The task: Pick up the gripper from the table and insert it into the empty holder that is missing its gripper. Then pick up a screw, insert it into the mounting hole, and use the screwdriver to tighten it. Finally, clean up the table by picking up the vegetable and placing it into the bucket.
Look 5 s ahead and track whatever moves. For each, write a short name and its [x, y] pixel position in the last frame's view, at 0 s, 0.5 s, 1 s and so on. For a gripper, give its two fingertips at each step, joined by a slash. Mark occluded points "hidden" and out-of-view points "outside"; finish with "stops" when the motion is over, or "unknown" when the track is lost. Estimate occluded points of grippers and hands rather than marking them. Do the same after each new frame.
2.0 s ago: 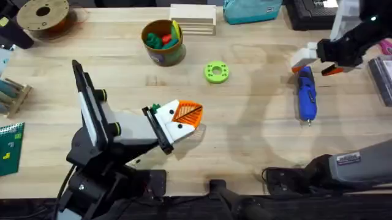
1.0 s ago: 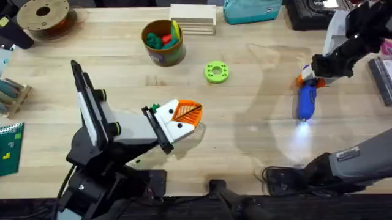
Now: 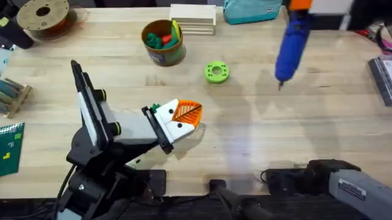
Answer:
blue electric screwdriver: [295, 35] [265, 40] [235, 44] [215, 36] [194, 35] [175, 44] [170, 48] stops
right gripper: [290, 7]/[304, 4] [257, 19]/[270, 11] [225, 31]/[237, 19] [204, 22]/[218, 9] [181, 22]/[195, 4] [159, 38]/[172, 14] [153, 43]/[167, 20] [153, 44]/[167, 21] [153, 46]/[167, 22] stops

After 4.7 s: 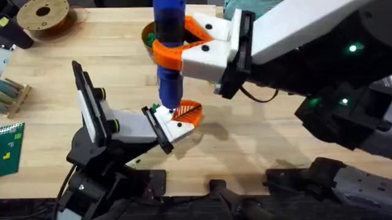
blue electric screwdriver: [170, 51] [170, 51] [169, 51] [168, 51] [170, 29] [224, 23] [260, 42] hidden hidden [266, 61] [266, 61]
left gripper: [201, 105]/[202, 107] [201, 105]/[202, 107] [201, 105]/[202, 107] [201, 105]/[202, 107] [201, 104]/[202, 106] [201, 104]/[202, 106] [201, 104]/[202, 106] [196, 97]/[207, 113] [190, 91]/[212, 120] [162, 86]/[191, 102] [157, 97]/[188, 107]
right gripper: [153, 48]/[167, 24] [153, 48]/[167, 24] [152, 48]/[166, 24] [151, 48]/[165, 24] [151, 20]/[171, 0] [212, 13]/[223, 1] [247, 43]/[260, 33] [243, 61]/[262, 40] [238, 78]/[265, 48] [235, 75]/[262, 45] [235, 73]/[262, 44]

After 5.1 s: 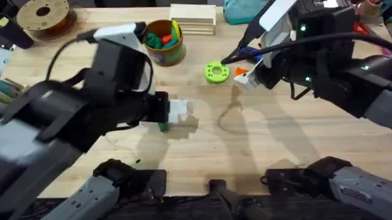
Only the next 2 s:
green toy vegetable: [160, 118] [160, 118] [162, 102] [165, 64] [167, 40]
left gripper: [157, 100]/[189, 109] [152, 110]/[178, 114] [151, 100]/[171, 101] [157, 61]/[172, 61] [160, 37]/[173, 37]

